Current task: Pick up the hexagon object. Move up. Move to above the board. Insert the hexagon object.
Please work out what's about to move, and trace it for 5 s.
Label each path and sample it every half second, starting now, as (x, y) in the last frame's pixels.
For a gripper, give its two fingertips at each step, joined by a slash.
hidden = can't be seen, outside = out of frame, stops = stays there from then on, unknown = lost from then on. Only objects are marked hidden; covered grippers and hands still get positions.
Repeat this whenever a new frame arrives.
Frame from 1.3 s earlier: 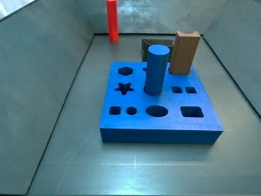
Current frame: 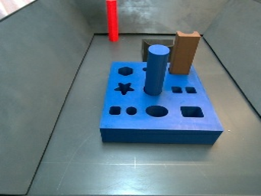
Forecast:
red hexagonal peg: (113, 20) (113, 20) (114, 20) (115, 20) (115, 19) (115, 15) (115, 8) (114, 2) hidden hidden hidden
gripper: outside (126, 9)/(105, 8) (122, 13)/(109, 12) (121, 13)/(111, 12) (121, 11)/(111, 11) (121, 3)/(111, 3) outside outside outside outside outside

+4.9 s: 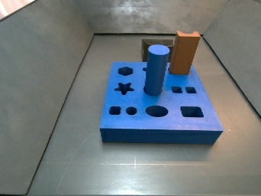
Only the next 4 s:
red hexagonal peg: hidden (119, 2) (123, 5) (125, 10) (117, 18) (119, 30) (123, 40) (126, 43) (126, 47)
gripper: outside outside outside outside outside (134, 17)/(117, 16) (133, 31)/(117, 30) (136, 33)/(120, 33) (136, 42)/(121, 42)

